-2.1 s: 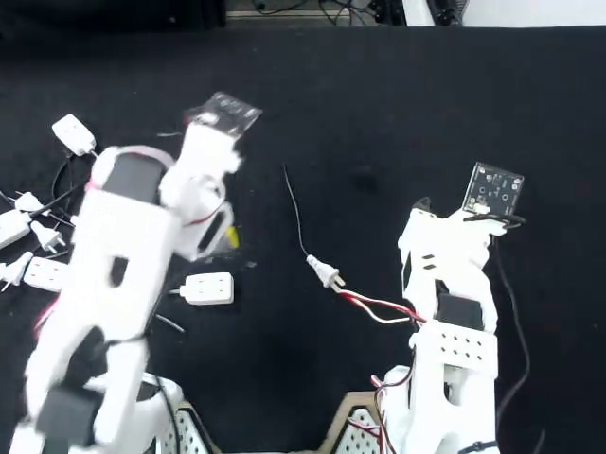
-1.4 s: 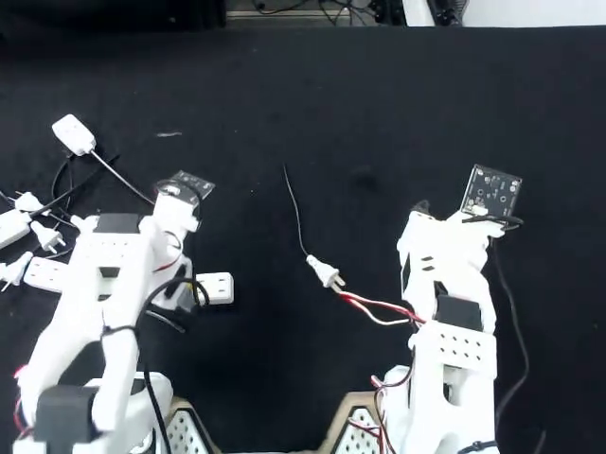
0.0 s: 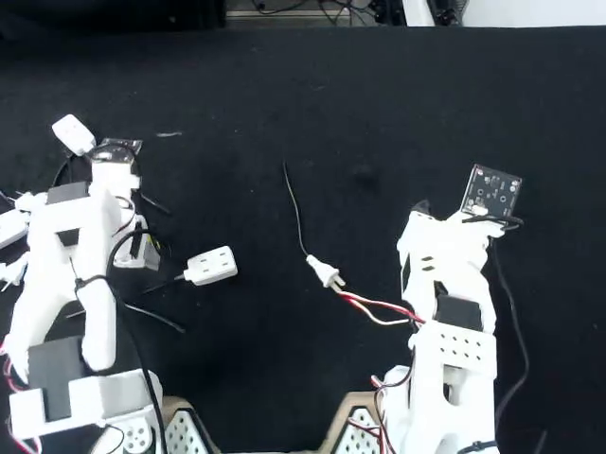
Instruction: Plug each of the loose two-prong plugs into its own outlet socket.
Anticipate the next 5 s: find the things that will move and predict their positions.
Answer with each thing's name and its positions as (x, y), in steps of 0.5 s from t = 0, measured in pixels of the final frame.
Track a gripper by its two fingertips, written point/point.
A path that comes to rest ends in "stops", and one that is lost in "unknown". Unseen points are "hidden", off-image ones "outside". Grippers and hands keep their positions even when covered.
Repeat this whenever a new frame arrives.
white outlet socket: (211, 266) (212, 265) (213, 265) (214, 265) (219, 267) (223, 269) (223, 264) (224, 259) (225, 259) (230, 263) (231, 264)
left gripper: (157, 253)/(131, 255) (162, 253)/(133, 256) (167, 253)/(134, 257) (172, 253)/(136, 257) (185, 259)/(149, 258) (193, 266)/(163, 262) (194, 272)/(176, 271) (198, 263)/(183, 263) (203, 247)/(187, 248) (213, 238)/(195, 239) (205, 231)/(181, 233)
right gripper: (418, 203)/(427, 200) (418, 203)/(427, 200) (418, 203)/(427, 200) (418, 203)/(427, 200) (418, 203)/(427, 200) (418, 203)/(427, 200) (418, 203)/(427, 200) (415, 203)/(425, 200) (413, 205)/(422, 201) (393, 211)/(403, 207) (335, 233)/(347, 228)

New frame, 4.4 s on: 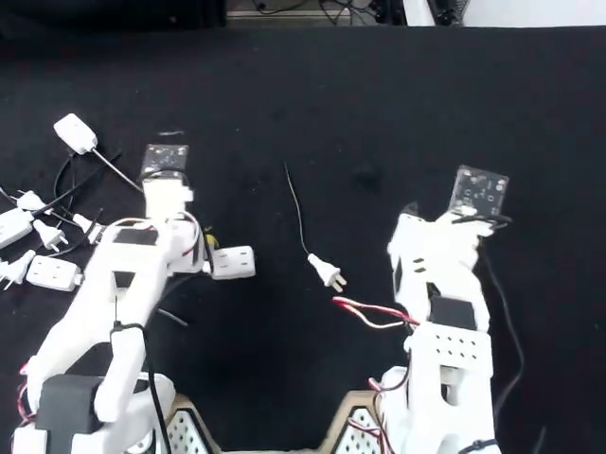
white two-prong plug: (326, 271) (326, 271) hidden hidden hidden hidden hidden hidden hidden (370, 296) (349, 310)
left gripper: (214, 240)/(197, 241) (207, 231)/(186, 233) (196, 234)/(165, 233) stops
right gripper: (406, 206)/(416, 202) (341, 228)/(352, 223) (312, 253)/(328, 246) (315, 266)/(336, 256) (316, 276)/(339, 262) (316, 280)/(336, 264) (317, 282)/(333, 267) (339, 283)/(353, 270) (364, 287)/(379, 275) (367, 299)/(382, 285) (347, 309)/(363, 296)

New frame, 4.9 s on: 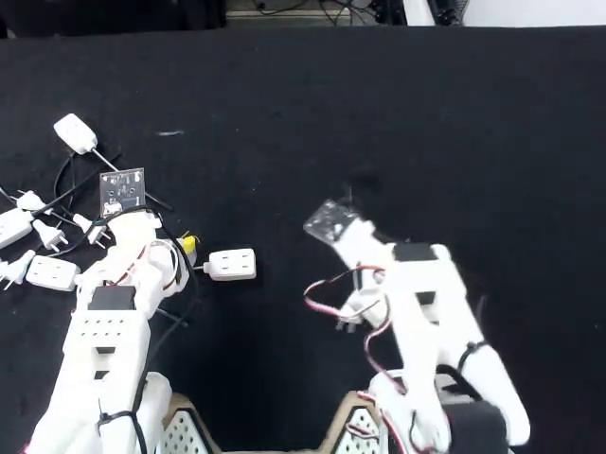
white two-prong plug: (349, 309) (346, 311) hidden hidden hidden hidden hidden (333, 275) (333, 275) hidden (338, 282)
right gripper: (348, 310)/(365, 298) (342, 305)/(357, 291) (345, 307)/(357, 289) (350, 311)/(358, 288) (353, 312)/(358, 285) (351, 302)/(360, 276) (343, 286)/(360, 262) (338, 280)/(354, 255) (340, 286)/(344, 258) (341, 288)/(340, 261) (343, 289)/(341, 268)

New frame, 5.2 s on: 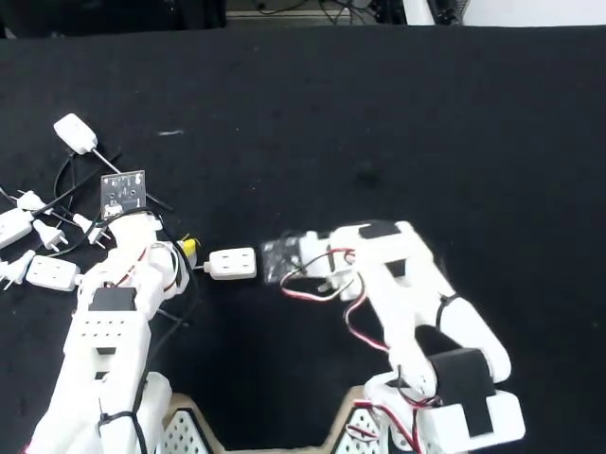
white two-prong plug: (338, 282) (336, 295) (320, 310) (320, 308) (320, 303) (320, 303) (320, 303) (320, 300) (320, 297) (316, 295) (309, 292)
right gripper: (345, 289)/(343, 271) (337, 302)/(343, 285) (322, 318)/(328, 301) (321, 316)/(327, 299) (321, 310)/(326, 293) (321, 311)/(326, 294) (321, 311)/(326, 294) (321, 308)/(326, 291) (321, 306)/(326, 289) (316, 303)/(321, 287) (308, 300)/(314, 284)

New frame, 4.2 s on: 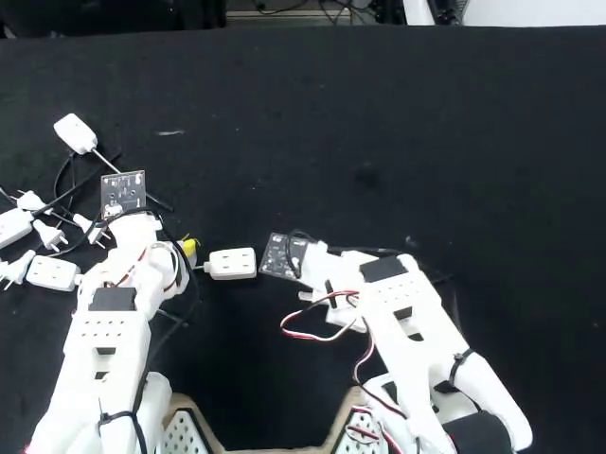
white two-prong plug: (320, 297) (313, 294) (307, 291) (301, 288) hidden hidden (219, 248) (219, 249) (220, 250) stops
left gripper: (195, 240)/(164, 238) (194, 244)/(162, 242) (194, 247)/(160, 245) (191, 247)/(156, 246) (181, 233)/(141, 237) (195, 227)/(154, 231) (201, 225)/(160, 228) (202, 225)/(160, 227) (202, 227)/(161, 229) (206, 230)/(165, 231) (211, 232)/(171, 232)
right gripper: (321, 305)/(326, 288) (313, 302)/(319, 285) (305, 298)/(312, 282) (291, 289)/(299, 275) (252, 260)/(263, 247) (221, 257)/(234, 244) stops

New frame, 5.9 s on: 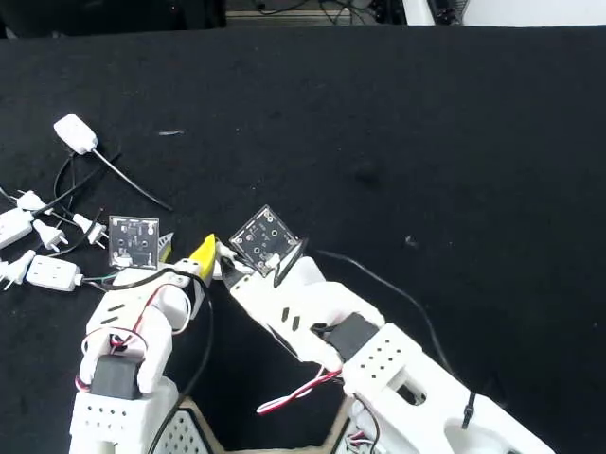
white two-prong plug: (225, 253) (250, 250) (274, 230) (293, 215) hidden hidden hidden hidden (307, 263) stops
white outlet socket: (231, 264) (231, 264) (231, 264) (231, 264) (236, 265) (258, 271) (272, 275) (286, 280) (297, 284) stops
left gripper: (213, 234)/(173, 233) (187, 233)/(148, 236) (190, 238)/(151, 241) (193, 244)/(158, 245) (204, 252)/(183, 253) (231, 268)/(216, 268) (215, 275)/(199, 274) (199, 281)/(182, 279) (187, 285)/(169, 283) stops
right gripper: (221, 258)/(233, 246) (245, 255)/(259, 245) (268, 237)/(284, 228) (291, 225)/(307, 217) (316, 235)/(333, 229) (343, 233)/(360, 228) (328, 244)/(345, 238) (313, 255)/(329, 248) (300, 265)/(316, 257) stops

